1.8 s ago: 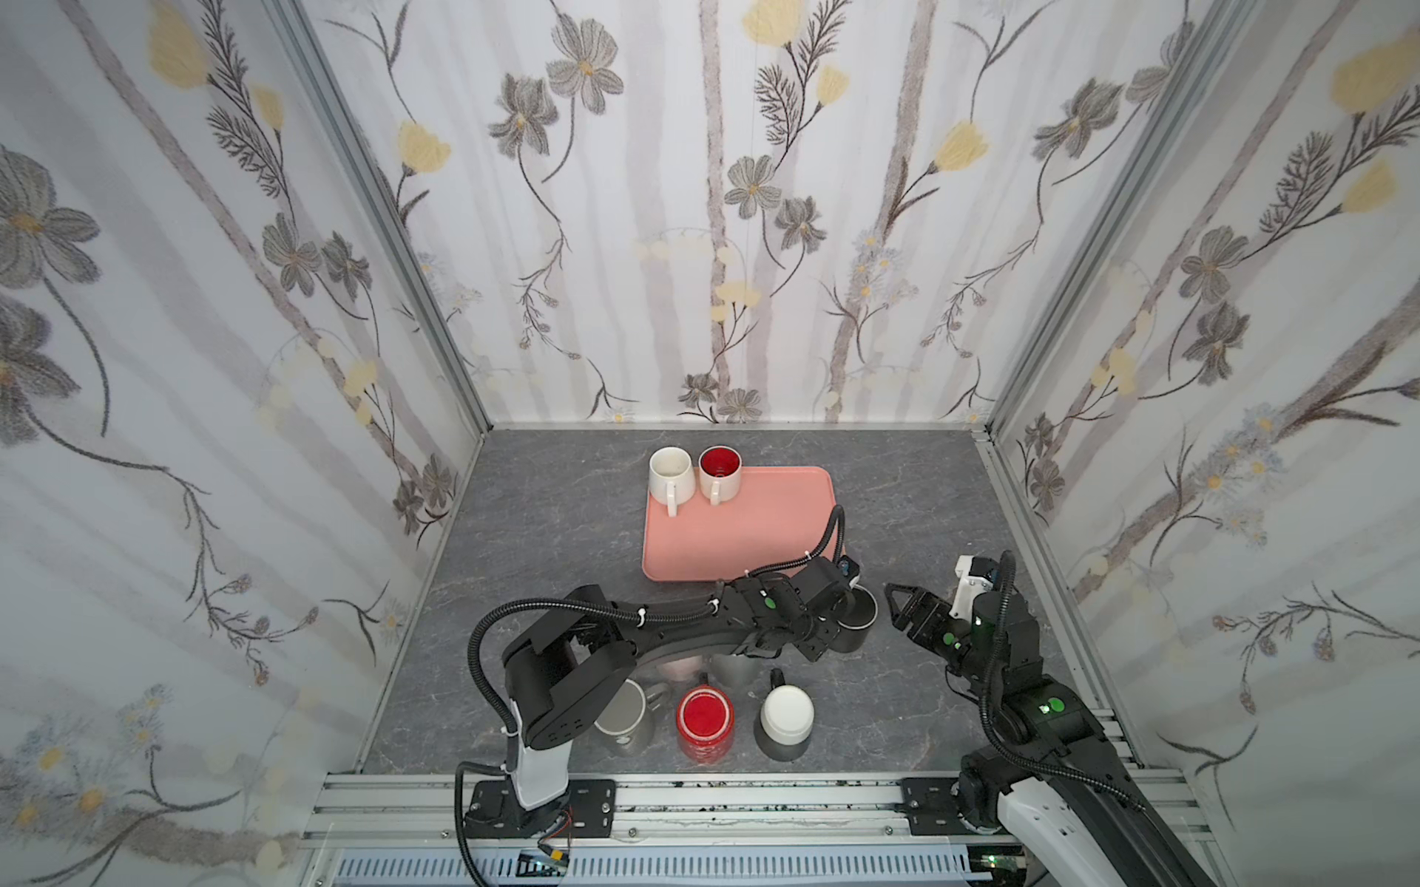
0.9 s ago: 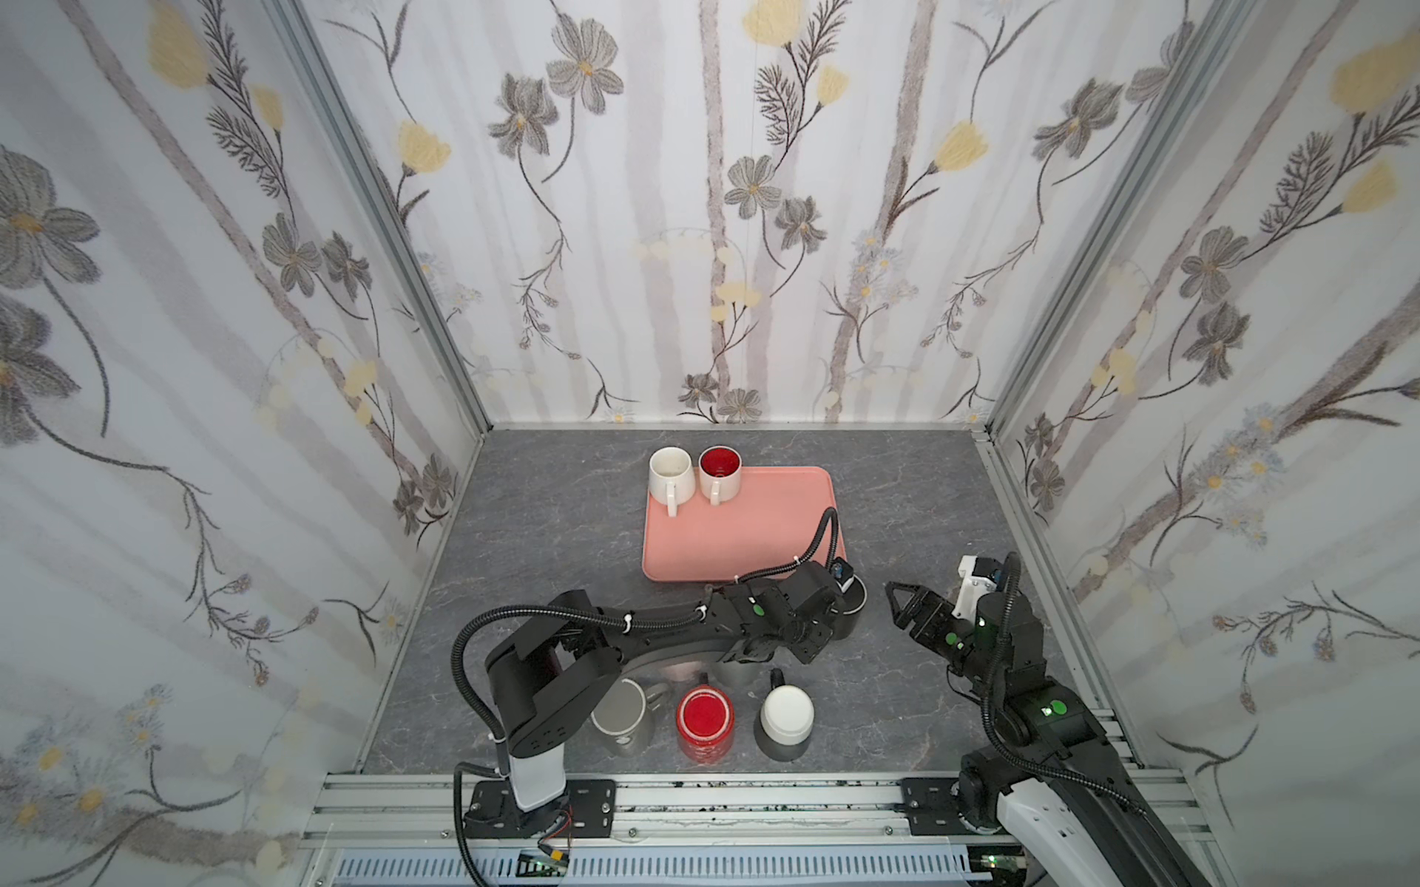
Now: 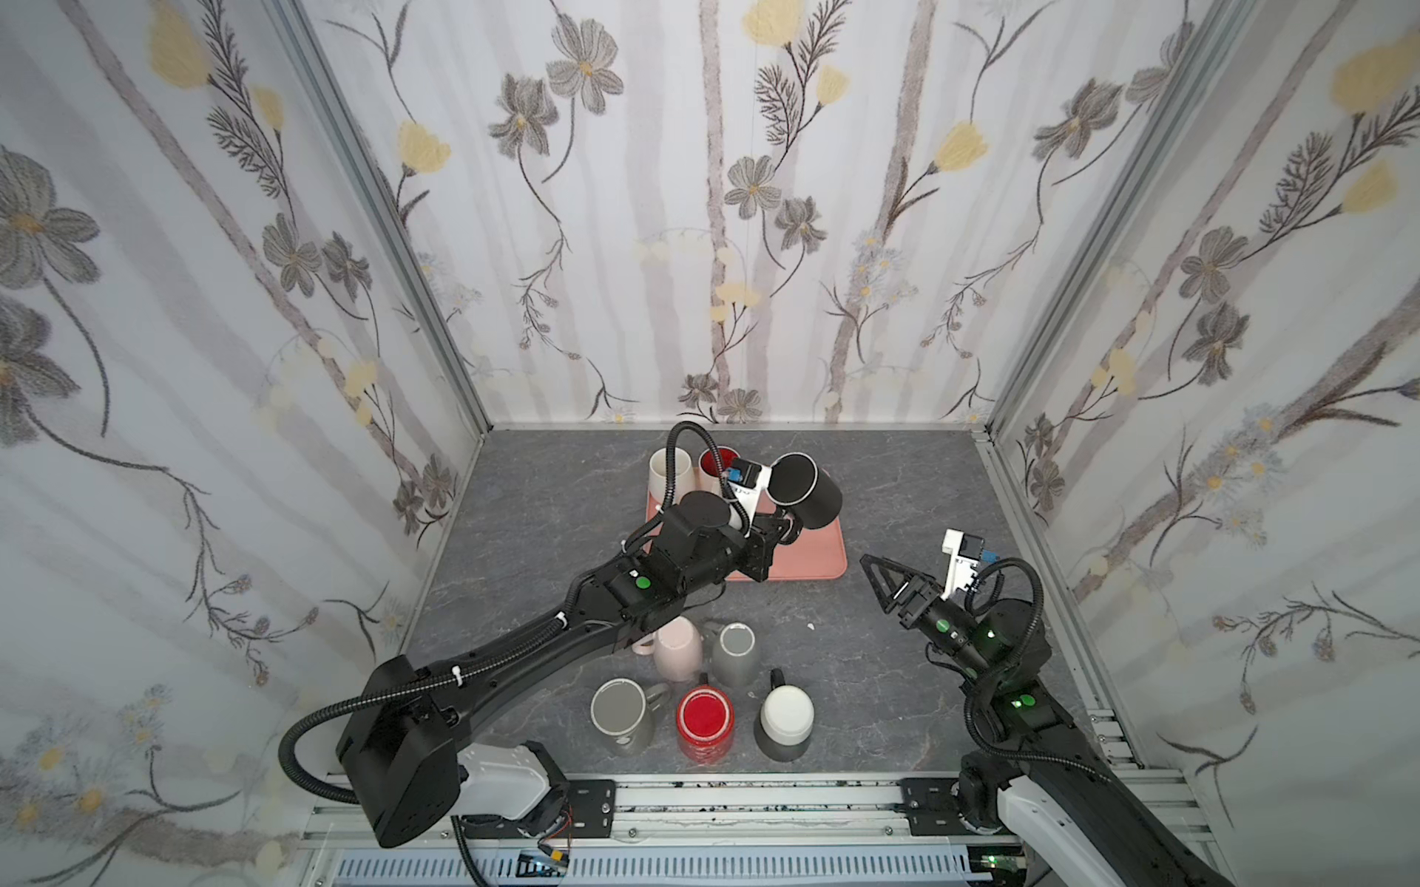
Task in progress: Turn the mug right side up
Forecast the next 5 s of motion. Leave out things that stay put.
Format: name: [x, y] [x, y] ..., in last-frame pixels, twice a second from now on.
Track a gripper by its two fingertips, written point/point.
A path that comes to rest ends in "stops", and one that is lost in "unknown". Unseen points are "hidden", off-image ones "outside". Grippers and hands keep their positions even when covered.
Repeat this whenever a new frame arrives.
black mug: [803, 492] [800, 469] [803, 462] [809, 465] [799, 465] [784, 465] [779, 471] stops
left gripper: [783, 517]/[792, 526] [774, 501]/[783, 510] [770, 496]/[779, 506] [751, 486]/[781, 505] [698, 492]/[750, 508] [649, 511]/[710, 516] [635, 521]/[697, 523] [632, 523]/[695, 526] [632, 523]/[695, 526] [652, 531]/[704, 531] [684, 543]/[720, 540]
right gripper: [863, 557]/[885, 610] [817, 525]/[835, 565] [789, 510]/[800, 530] [790, 506]/[797, 516] [791, 499]/[798, 510] [785, 492]/[792, 504] [779, 495]/[787, 502] [774, 495]/[783, 502] [769, 495]/[782, 500] [771, 521]/[788, 534] [777, 565]/[796, 592]

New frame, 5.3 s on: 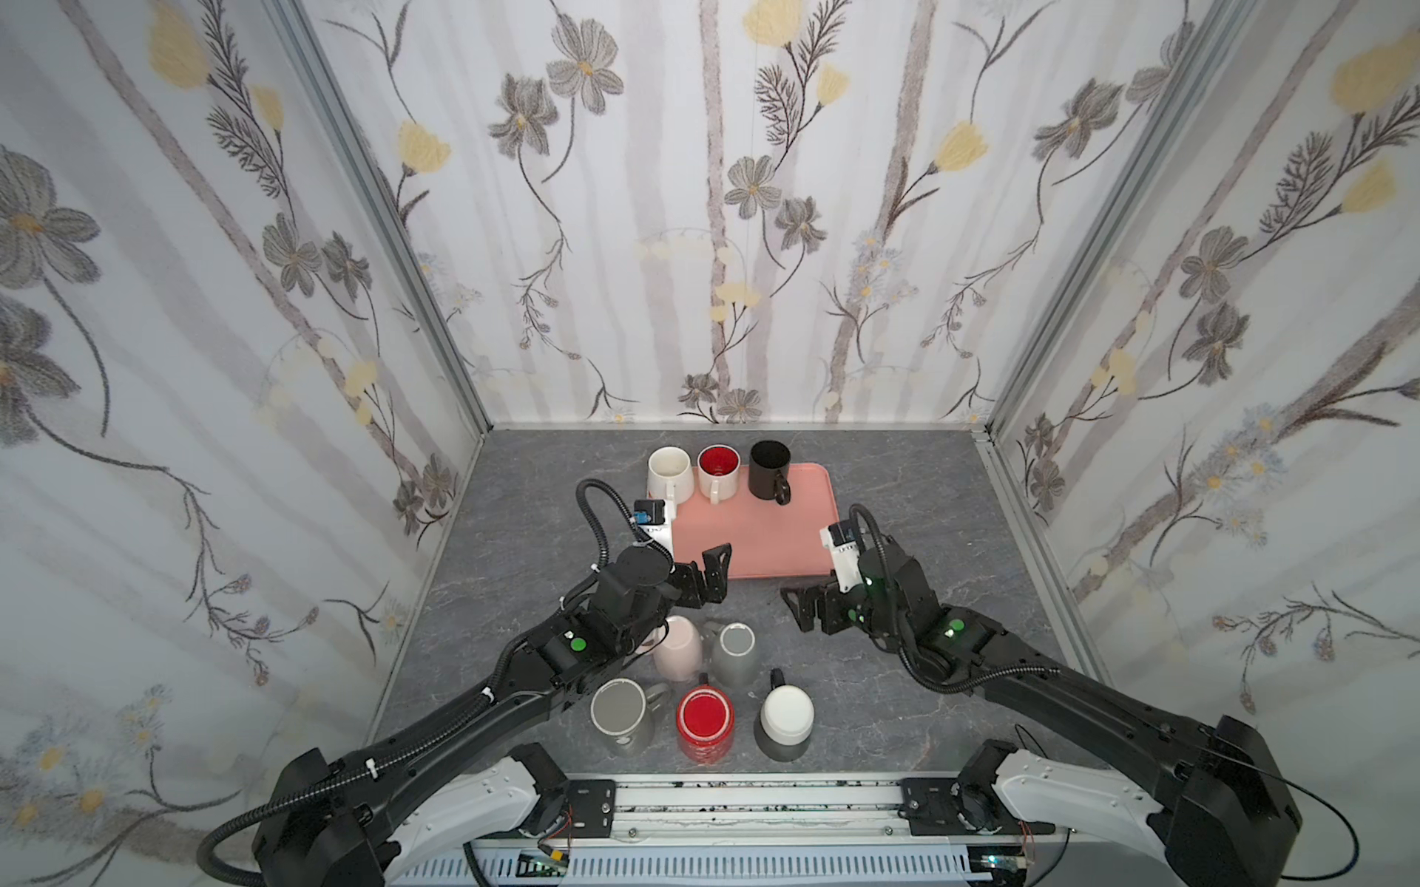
black and white mug: [783, 721] [793, 711] [804, 702] [811, 697] [816, 693] [822, 690] [825, 673] [823, 654] [825, 646] [832, 643] [859, 630]
left gripper: [703, 550]/[730, 546] [706, 561]/[732, 558] [709, 572]/[734, 570] [712, 577]/[736, 575] [715, 578]/[739, 577] [718, 579]/[743, 578] [719, 581]/[745, 581] [740, 579]/[765, 579] [749, 578]/[773, 578] [740, 580]/[764, 581] [750, 583]/[774, 588]
right gripper: [781, 592]/[801, 628] [787, 637]/[805, 674] [794, 683]/[808, 720] [797, 706]/[813, 743] [798, 715]/[819, 750] [799, 723]/[824, 757] [815, 700]/[835, 737] [837, 668]/[855, 706] [833, 656]/[853, 692] [817, 651]/[837, 689] [841, 645]/[856, 683]

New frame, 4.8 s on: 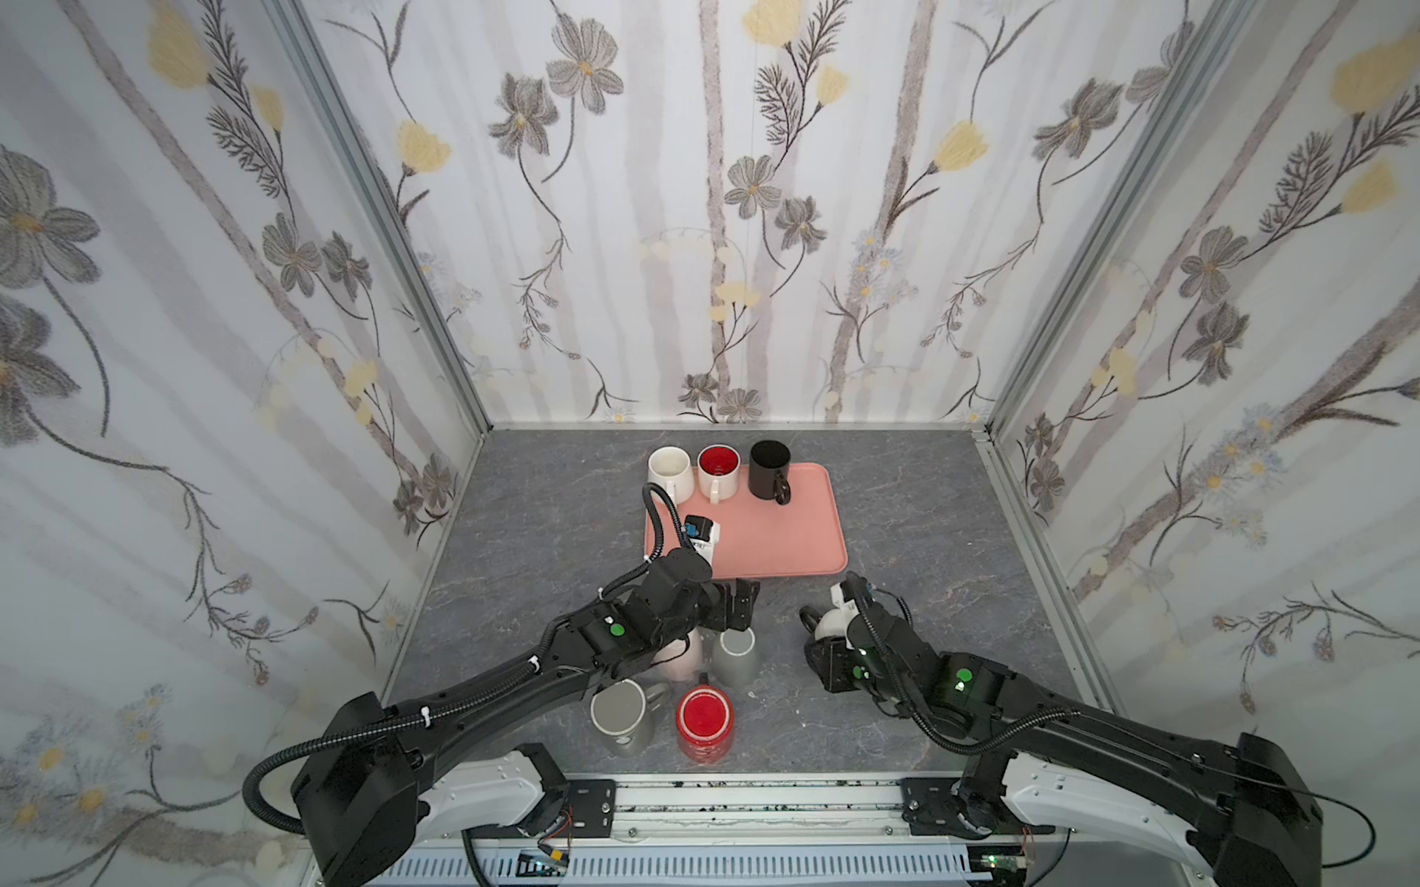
black and white mug: [837, 641] [861, 630] [864, 630] [870, 631] [877, 633] [883, 634] [883, 631] [883, 628] [844, 587] [790, 514] [775, 462]
left gripper: [734, 581]/[759, 583] [784, 593]/[805, 601] [816, 603]/[833, 615] [828, 611]/[843, 626] [839, 622]/[850, 638] [848, 630]/[857, 647] [851, 632]/[859, 646] [854, 634]/[860, 645] [819, 600]/[825, 612] [769, 534]/[777, 543] [752, 489]/[759, 496]
right gripper: [808, 648]/[828, 687] [848, 605]/[864, 651] [869, 573]/[884, 622] [884, 569]/[898, 616] [890, 567]/[904, 616] [894, 566]/[910, 617] [894, 568]/[910, 618] [894, 570]/[910, 618] [883, 559]/[899, 612] [845, 551]/[872, 603] [797, 538]/[824, 585]

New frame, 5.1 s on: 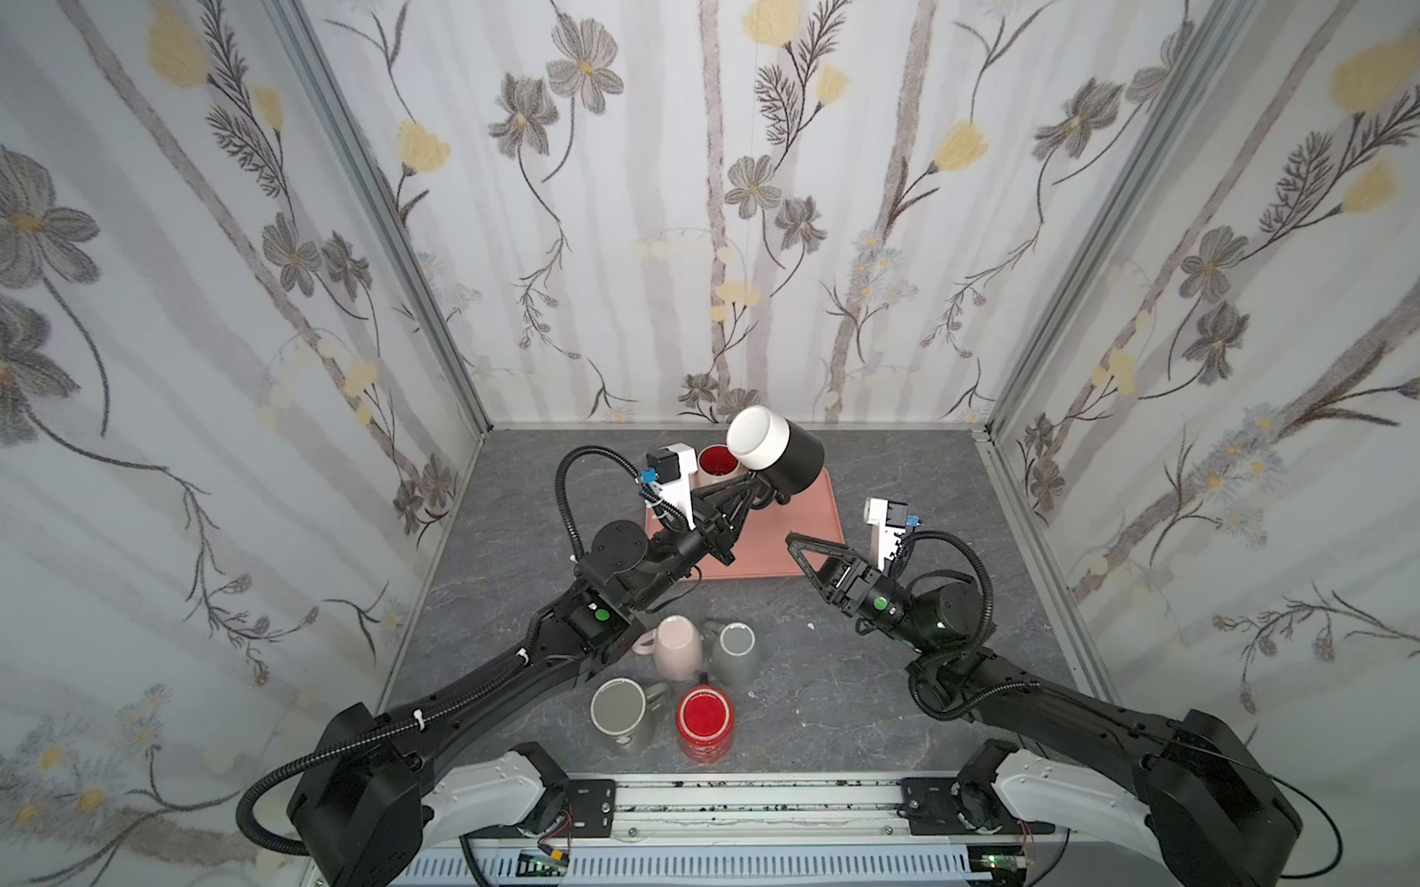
black and white mug: [774, 452] [777, 446] [779, 448] [825, 439] [834, 466] [823, 466] [814, 463] stops
left gripper: [750, 481]/[757, 488] [745, 477]/[752, 486] [745, 477]/[754, 486] [686, 486]/[725, 503] [639, 517]/[690, 519] [628, 523]/[681, 525] [624, 526]/[674, 528] [624, 528]/[675, 530] [630, 534]/[686, 534] [646, 552]/[701, 552] [653, 563]/[703, 560]
right gripper: [788, 534]/[814, 581] [779, 499]/[796, 541] [761, 490]/[768, 501] [814, 483]/[821, 492] [834, 492]/[841, 503] [818, 491]/[827, 499] [808, 488]/[821, 492] [803, 466]/[814, 492] [799, 526]/[812, 561] [746, 631]/[777, 671] [735, 654]/[758, 691]

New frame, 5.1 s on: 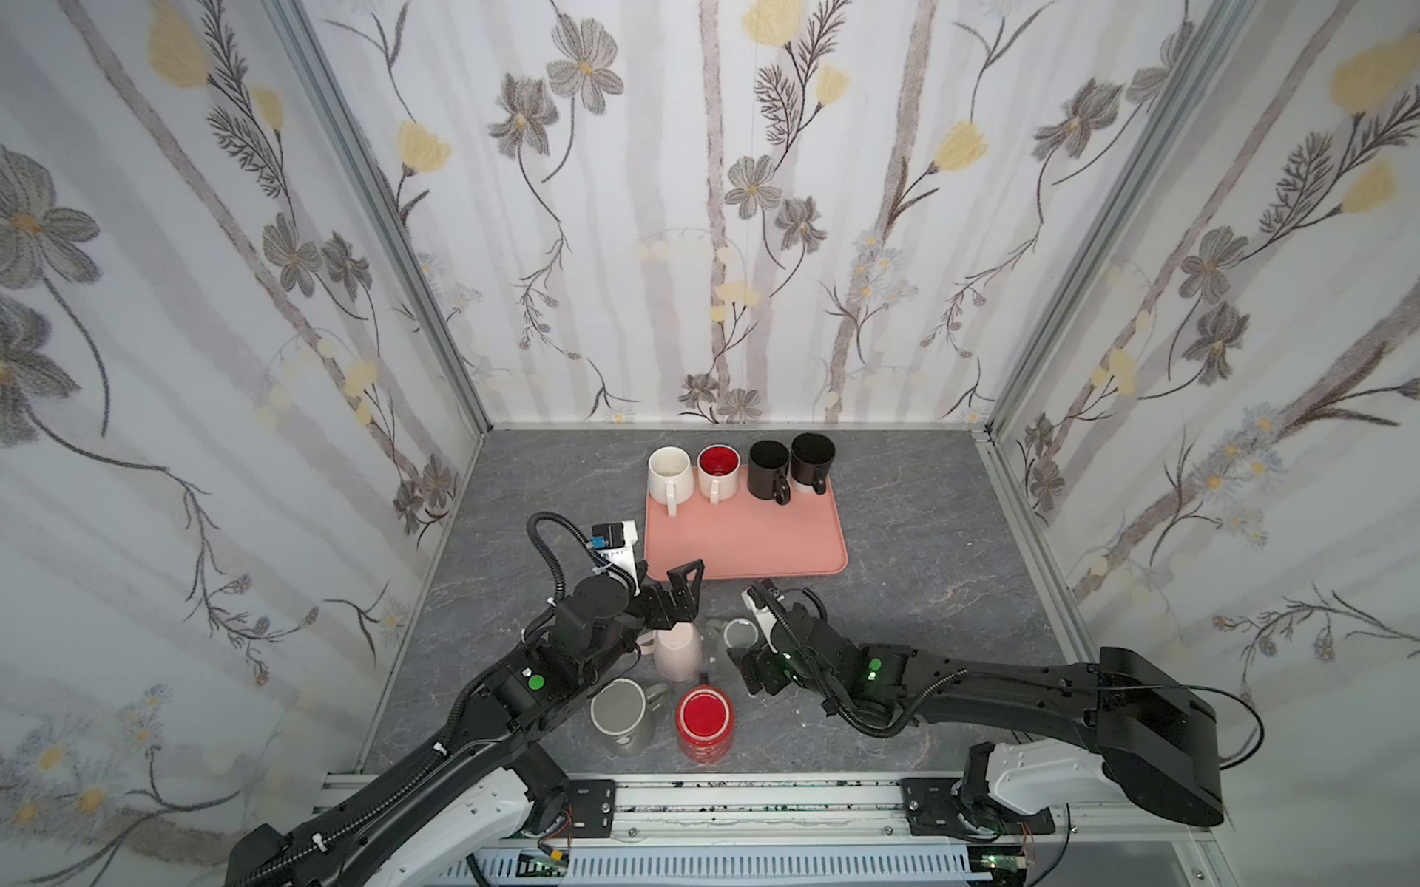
gray mug with cream interior: [737, 650] [768, 616] [768, 616] [774, 620] [785, 625] [787, 625] [789, 625] [791, 625] [791, 620] [791, 611] [788, 583]
left gripper: [654, 565]/[703, 561] [699, 583]/[725, 583] [723, 584]/[737, 597] [747, 594]/[750, 616] [763, 617]/[767, 634] [773, 623]/[780, 635] [778, 624]/[785, 635] [780, 627]/[787, 636] [782, 626]/[788, 635] [783, 624]/[789, 633] [778, 603]/[785, 612]
right gripper: [734, 656]/[754, 692] [794, 623]/[805, 659] [807, 606]/[821, 647] [819, 593]/[834, 638] [823, 591]/[837, 636] [827, 589]/[841, 634] stops

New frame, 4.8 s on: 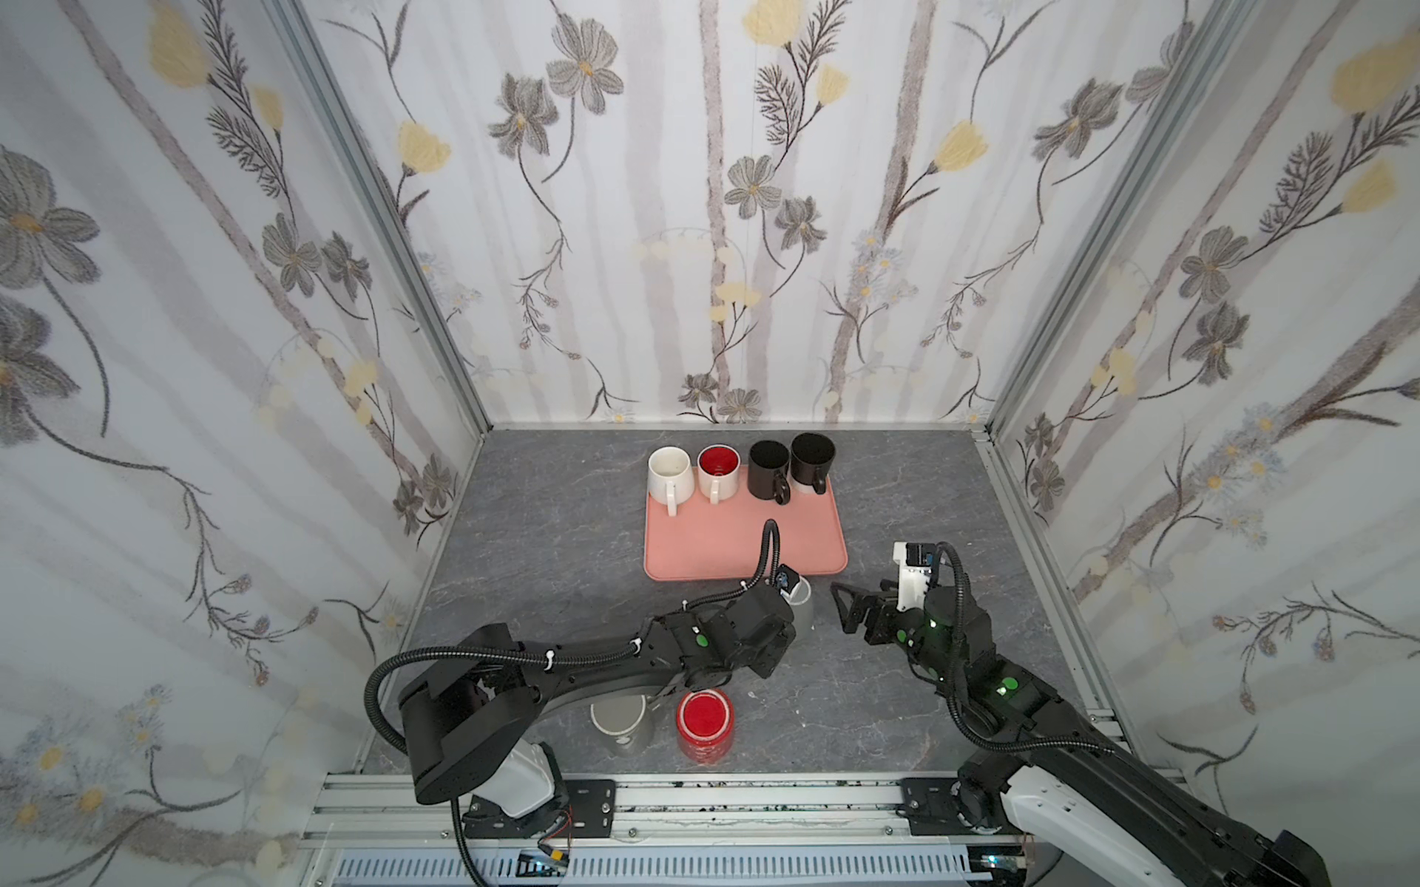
gray mug with cream interior: [790, 605] [785, 550] [779, 501] [777, 478] [787, 473] [803, 472] [818, 482] [825, 525] stops
left gripper: [783, 623]/[790, 632] [771, 574]/[779, 581] [764, 533]/[773, 540] [762, 514]/[771, 520] [744, 511]/[764, 520] [717, 513]/[755, 526] [688, 518]/[743, 532] [662, 533]/[722, 542] [658, 538]/[718, 547] [646, 539]/[706, 546] [611, 548]/[675, 546]
right gripper: [832, 583]/[848, 632] [821, 577]/[844, 626] [811, 546]/[827, 591] [797, 516]/[807, 554] [798, 507]/[808, 536] [812, 506]/[820, 524] [824, 515]/[831, 524] [827, 549]/[835, 559] [824, 552]/[836, 561] [766, 572]/[790, 602] [685, 633]/[717, 667]

